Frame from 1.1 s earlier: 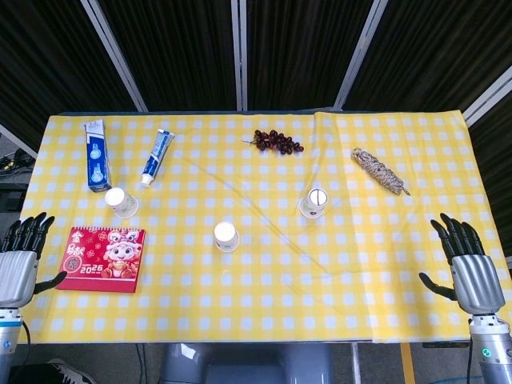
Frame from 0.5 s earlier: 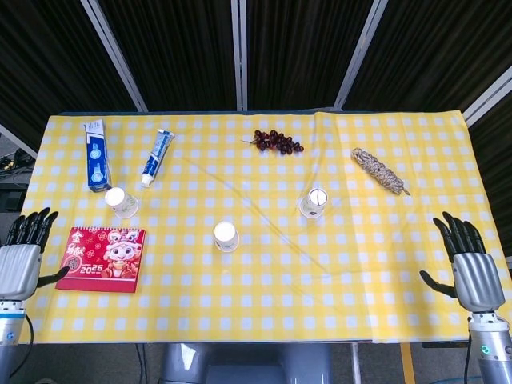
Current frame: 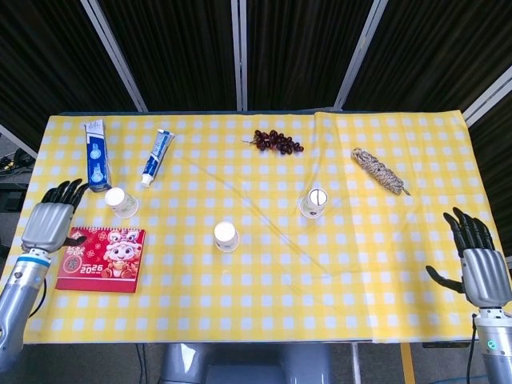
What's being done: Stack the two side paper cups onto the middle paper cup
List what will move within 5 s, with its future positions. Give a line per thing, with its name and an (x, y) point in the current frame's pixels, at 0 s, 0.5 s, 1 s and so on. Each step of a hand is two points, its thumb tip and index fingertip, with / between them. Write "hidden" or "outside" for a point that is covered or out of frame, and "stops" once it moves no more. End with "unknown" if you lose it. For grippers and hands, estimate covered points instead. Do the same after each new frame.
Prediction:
white paper cup: (122, 202) (122, 202) (122, 202) (135, 193) (185, 206) (216, 228) (223, 229) (226, 233) stops
left robot hand: (85, 238)/(87, 185) (107, 221)/(113, 180) (113, 211)/(118, 184) (125, 202)/(131, 177) (173, 214)/(183, 189) (202, 234)/(217, 212) (211, 235)/(225, 214) (204, 240)/(226, 198) (161, 244)/(173, 195) (93, 257)/(88, 201) (83, 254)/(72, 198)
right robot hand: (426, 266)/(444, 214) (431, 264)/(449, 212) (433, 264)/(451, 211) (433, 263)/(452, 211) (438, 262)/(458, 210) (444, 261)/(468, 208) (443, 262)/(466, 209) (442, 263)/(464, 210) (429, 258)/(446, 206) (382, 240)/(386, 190) (315, 218)/(306, 181)

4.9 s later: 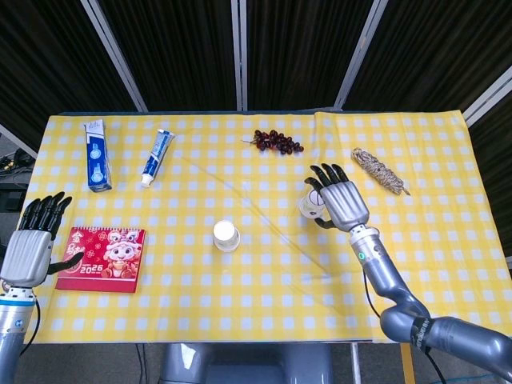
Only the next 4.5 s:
white paper cup with black line: (314, 203) (314, 203) (312, 203) (307, 202) (276, 205) (242, 218) (236, 224) (227, 229) (225, 232) (226, 234)
left robot hand: (83, 254)/(71, 198) (85, 254)/(75, 198) (87, 255)/(78, 198) (87, 254)/(78, 198) (86, 254)/(78, 198) (91, 258)/(86, 202) stops
right robot hand: (315, 219)/(306, 181) (312, 214)/(306, 180) (317, 213)/(311, 186) (312, 209)/(308, 186) (285, 213)/(277, 189) (253, 229)/(241, 203) (245, 234)/(233, 211) (237, 237)/(224, 214) (244, 236)/(228, 202) (296, 233)/(286, 188)

